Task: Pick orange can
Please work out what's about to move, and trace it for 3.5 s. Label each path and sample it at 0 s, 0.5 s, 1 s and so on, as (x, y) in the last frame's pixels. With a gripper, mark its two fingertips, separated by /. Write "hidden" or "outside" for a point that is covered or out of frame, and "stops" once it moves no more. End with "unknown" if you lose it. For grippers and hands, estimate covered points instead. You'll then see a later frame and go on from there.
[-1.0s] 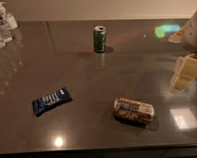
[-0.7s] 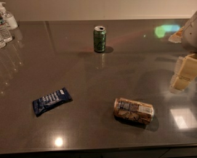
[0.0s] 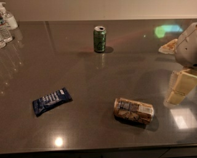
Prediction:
orange can: (134, 111) (134, 111) (134, 111) (134, 111) (134, 109) (135, 107) (139, 95) (143, 84)
robot gripper: (159, 51)/(168, 106) (145, 64)/(155, 120) (138, 75)/(145, 130) (133, 83)/(139, 133) (132, 89)/(138, 127) (130, 96)/(136, 122) (133, 87)/(139, 109) (137, 75)/(143, 98)

